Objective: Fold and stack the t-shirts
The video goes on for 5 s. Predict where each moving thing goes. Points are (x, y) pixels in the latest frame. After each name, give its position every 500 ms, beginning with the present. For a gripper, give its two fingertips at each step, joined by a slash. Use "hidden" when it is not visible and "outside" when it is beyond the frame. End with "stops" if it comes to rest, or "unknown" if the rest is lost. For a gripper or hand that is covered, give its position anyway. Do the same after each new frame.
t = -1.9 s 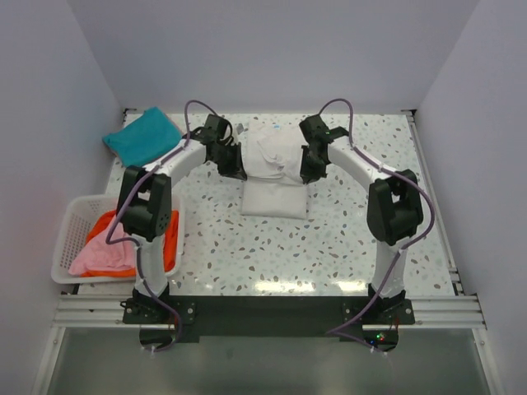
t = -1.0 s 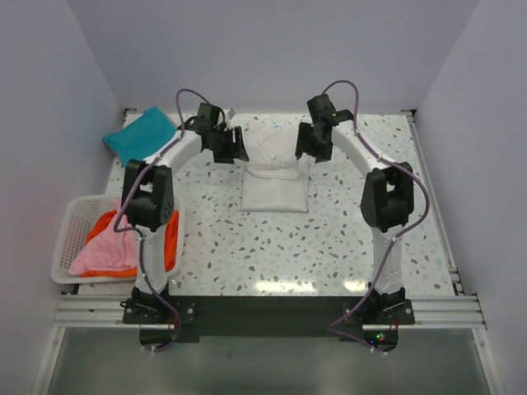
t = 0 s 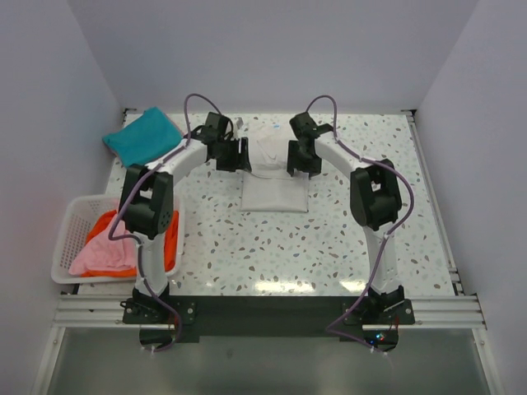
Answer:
robot's left gripper: (236, 170)/(251, 170) (240, 167)/(253, 166) (246, 166)/(251, 166) (252, 163)/(252, 163) (244, 163)/(253, 163) (239, 167)/(253, 167) (254, 202)/(267, 203) (255, 202)/(267, 204) (254, 202)/(267, 204) (253, 202)/(266, 204) (250, 190)/(264, 191)
robot's right gripper: (293, 174)/(309, 176) (296, 169)/(307, 171) (301, 171)/(304, 171) (305, 172)/(305, 173) (302, 172)/(312, 173) (291, 160)/(307, 161) (276, 184)/(291, 185) (276, 183)/(292, 185) (280, 160)/(295, 163) (288, 143)/(303, 148) (302, 183)/(318, 187)

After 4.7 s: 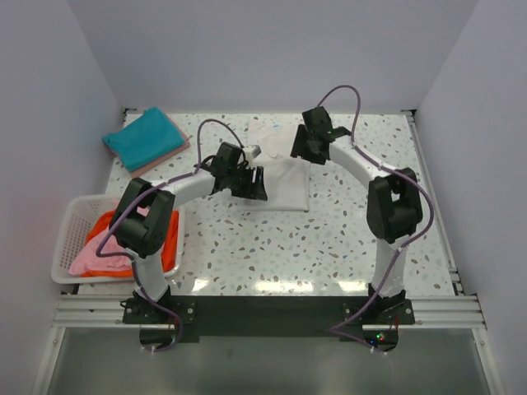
white t-shirt: (278, 166) (278, 166) (278, 166) (278, 166) (278, 166) (278, 166) (279, 175) (281, 186) (282, 212) (284, 223) (284, 220)
robot's left gripper: (253, 196)/(266, 198) (243, 195)/(259, 196) (233, 202)/(249, 201) (231, 207)/(247, 205) (236, 209)/(248, 208) (245, 207)/(246, 207) (244, 208)/(244, 208) (239, 203)/(239, 203) (236, 227)/(236, 227) (243, 217)/(243, 217) (243, 194)/(243, 194)
robot's right gripper: (295, 156)/(311, 160) (303, 198)/(318, 202) (301, 207)/(312, 210) (306, 209)/(306, 209) (306, 209)/(306, 209) (306, 210)/(306, 210) (310, 208)/(310, 208) (320, 207)/(320, 207) (328, 237)/(328, 237) (330, 221)/(330, 221) (325, 198)/(325, 198)

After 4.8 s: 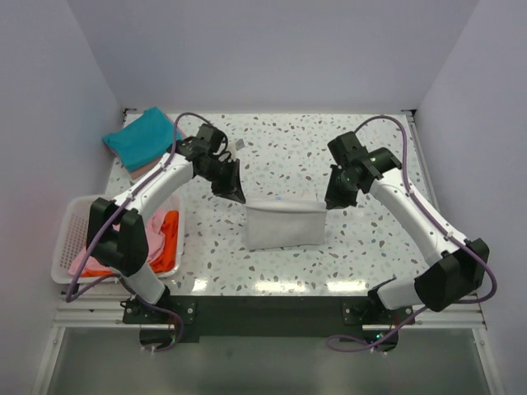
white t-shirt: (285, 223) (281, 214) (288, 206) (288, 206) (288, 206) (287, 208) (287, 208) (287, 209) (285, 207) (258, 178) (219, 142)
robot's left gripper: (244, 201)/(244, 201) (243, 188)/(243, 188) (243, 180)/(255, 178) (236, 181)/(253, 178) (240, 191)/(257, 187) (246, 190)/(263, 186) (250, 190)/(267, 186) (260, 190)/(274, 187) (267, 188)/(267, 188) (244, 160)/(244, 160) (213, 119)/(213, 119)
robot's right gripper: (329, 206)/(329, 206) (321, 190)/(321, 190) (321, 180)/(330, 182) (314, 173)/(334, 176) (291, 200)/(310, 200) (289, 222)/(307, 221) (289, 223)/(307, 221) (289, 223)/(307, 221) (289, 222)/(308, 220) (295, 192)/(320, 189) (307, 178)/(332, 178)

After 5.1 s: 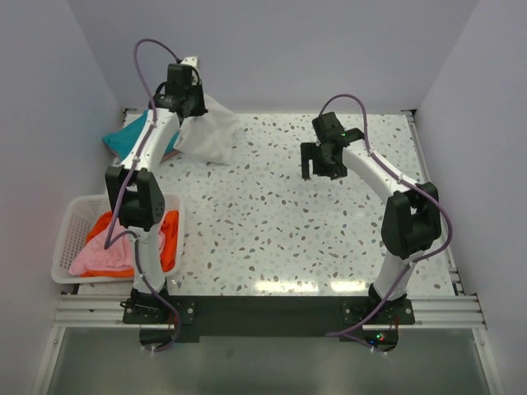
white t-shirt: (207, 132) (191, 122) (178, 116) (166, 107) (152, 102) (151, 106) (152, 106) (152, 111) (151, 121) (148, 130) (145, 133)
robot's left gripper: (204, 109)/(204, 109) (183, 99)/(183, 99) (169, 97)/(170, 97) (155, 87)/(155, 87) (137, 80)/(137, 80) (141, 87)/(141, 87) (144, 85)/(144, 85) (146, 94)/(146, 94) (133, 104)/(133, 104) (126, 114)/(127, 114) (119, 120)/(119, 120)

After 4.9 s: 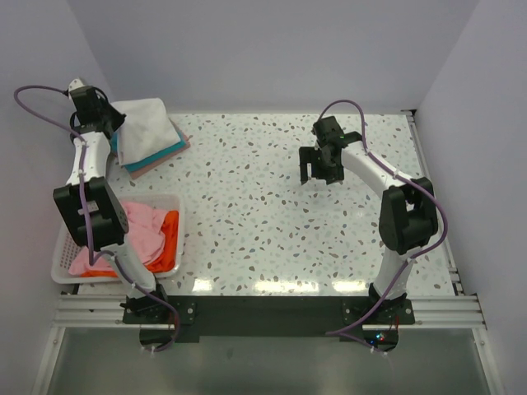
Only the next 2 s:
white t-shirt: (146, 131) (143, 138) (139, 141) stops
robot's left gripper: (120, 117)/(120, 117) (122, 129)/(122, 129) (102, 143)/(119, 125) (149, 139)/(174, 126) (199, 155)/(228, 149)
robot's right gripper: (303, 183)/(326, 183) (304, 183)/(327, 183) (304, 181)/(327, 181) (311, 178)/(335, 178) (323, 186)/(348, 186)

